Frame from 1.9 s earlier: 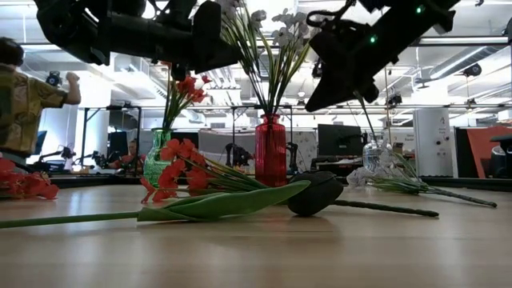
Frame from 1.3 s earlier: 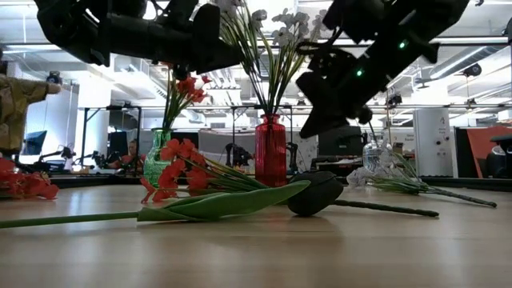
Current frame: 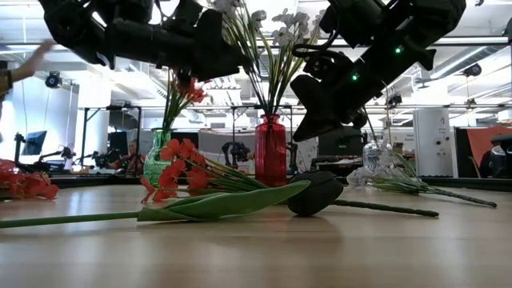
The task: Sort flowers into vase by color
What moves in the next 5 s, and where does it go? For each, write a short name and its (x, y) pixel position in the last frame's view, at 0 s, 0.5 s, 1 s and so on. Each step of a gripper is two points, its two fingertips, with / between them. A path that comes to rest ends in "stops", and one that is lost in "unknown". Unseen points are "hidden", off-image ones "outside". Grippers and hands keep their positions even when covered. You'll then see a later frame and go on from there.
white flower bunch: (254, 59) (254, 61) (255, 63) (256, 65) (258, 71) stops
robot's left gripper: (239, 69)/(249, 61) (252, 68)/(257, 64) (255, 71)/(256, 70) (261, 85)/(262, 85) (264, 94)/(265, 94) (260, 97)/(266, 94) (254, 100)/(263, 97) (232, 112)/(238, 110) (217, 74)/(220, 71) (184, 74)/(179, 69) (165, 76)/(152, 62)
robot's right gripper: (295, 139)/(295, 139) (294, 140)/(294, 140) (293, 139)/(293, 139) (293, 139)/(293, 139) (293, 139)/(293, 139) (293, 139)/(293, 139) (301, 131)/(301, 131) (320, 117)/(320, 117) (383, 151)/(383, 151) (386, 99)/(386, 99) (350, 108)/(350, 108)

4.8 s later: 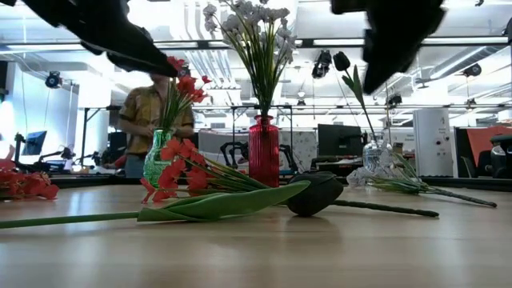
black tulip: (200, 204) (200, 204) (200, 204) (200, 204) (211, 207) (220, 155) (135, 83) (102, 25) (160, 18) (211, 36) (245, 52)
robot's left gripper: (174, 72)/(165, 62) (157, 87)/(137, 72) (124, 156)/(88, 151) (110, 229)/(85, 245) (96, 234)/(94, 235) (111, 198)/(111, 198) (157, 72)/(157, 72) outside outside outside outside
robot's right gripper: (366, 92)/(366, 93) (344, 127)/(344, 127) (350, 120)/(350, 120) (352, 119)/(352, 119) (352, 118)/(352, 118) (335, 100)/(335, 100) (353, 28)/(353, 28) (366, 17)/(366, 17) (368, 8)/(368, 8) outside outside

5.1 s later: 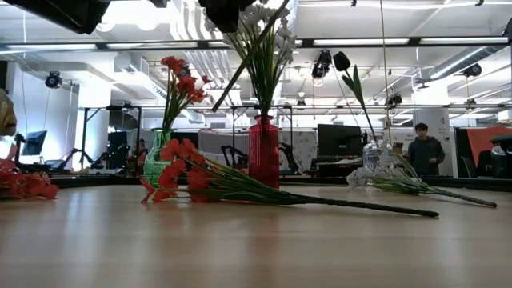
black tulip: (251, 54) (252, 55) (252, 51) (258, 51) (281, 53) (305, 54) (331, 54) (358, 54) (372, 56) (377, 59) (375, 63)
robot's left gripper: outside outside outside outside outside (286, 37)/(306, 19) (280, 33)/(298, 13) outside outside outside outside
robot's right gripper: outside outside outside outside outside outside outside (359, 1)/(360, 2) (368, 34)/(368, 34) (373, 31)/(373, 31) (370, 35)/(370, 35)

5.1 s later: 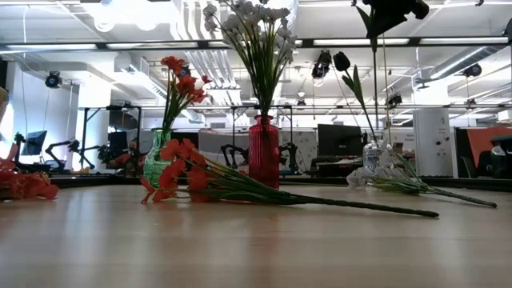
black tulip: (374, 64) (370, 69) (369, 75) (367, 86) (362, 102) stops
robot's left gripper: outside outside outside outside outside outside outside outside (127, 48)/(157, 23) outside outside
robot's right gripper: (369, 37)/(369, 37) (364, 46)/(365, 46) (361, 54)/(361, 54) (362, 56)/(363, 56) (360, 55)/(368, 54) (363, 43)/(373, 43) (364, 23)/(371, 27) (363, 1)/(368, 10) outside/(369, 4) stops

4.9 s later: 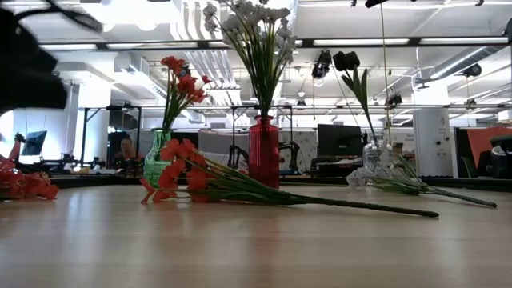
red flower bunch: (22, 182) (22, 182) (26, 182) (61, 127) (106, 49) (133, 30) (154, 34) (165, 37) (176, 40) (182, 32) (177, 24)
robot's left gripper: outside outside outside outside (89, 49)/(89, 49) outside (162, 5)/(162, 5) (146, 37)/(146, 37) (174, 43)/(174, 43) (184, 37)/(184, 37) outside
robot's right gripper: outside/(366, 6) outside/(365, 7) outside/(365, 7) outside/(367, 8) (364, 1)/(368, 10) (365, 3)/(368, 12) (364, 9)/(368, 17) (363, 11)/(367, 18) stops

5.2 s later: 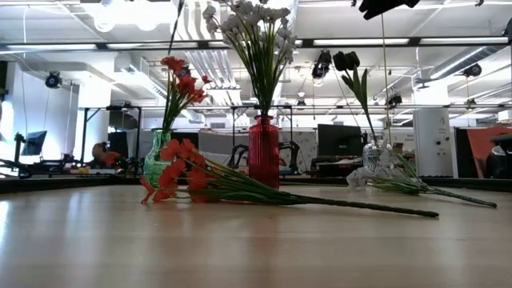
red flower bunch: (175, 26) (165, 40) (164, 45) (163, 50) (164, 58) (166, 67) (166, 78) (164, 90) (163, 98) stops
robot's left gripper: outside (169, 33)/(169, 33) (159, 47)/(159, 47) (165, 65)/(165, 65) (169, 76)/(169, 76) (170, 82)/(170, 82) (164, 84)/(167, 85) (162, 91)/(171, 91) (157, 97)/(174, 97) (154, 99)/(172, 101) (147, 105)/(166, 106)

